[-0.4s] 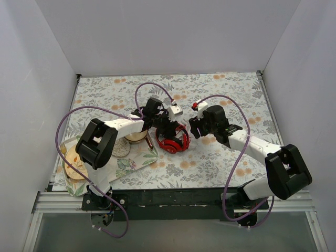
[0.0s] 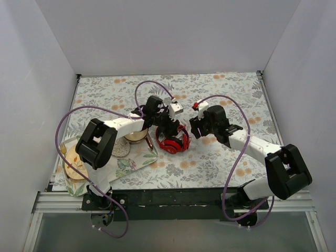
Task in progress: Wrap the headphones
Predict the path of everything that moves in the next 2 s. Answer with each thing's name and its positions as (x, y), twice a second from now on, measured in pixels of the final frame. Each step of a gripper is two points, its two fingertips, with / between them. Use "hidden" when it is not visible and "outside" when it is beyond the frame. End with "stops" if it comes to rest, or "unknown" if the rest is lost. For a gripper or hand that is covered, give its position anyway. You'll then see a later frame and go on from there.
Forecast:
robot's left gripper: (173, 126)/(178, 134) (166, 111)/(176, 122) (105, 95)/(123, 95) (97, 108)/(115, 106) (99, 108)/(117, 107)
robot's right gripper: (191, 131)/(201, 124) (197, 128)/(212, 121) (222, 122)/(240, 122) (225, 120)/(245, 122) (226, 119)/(245, 123)

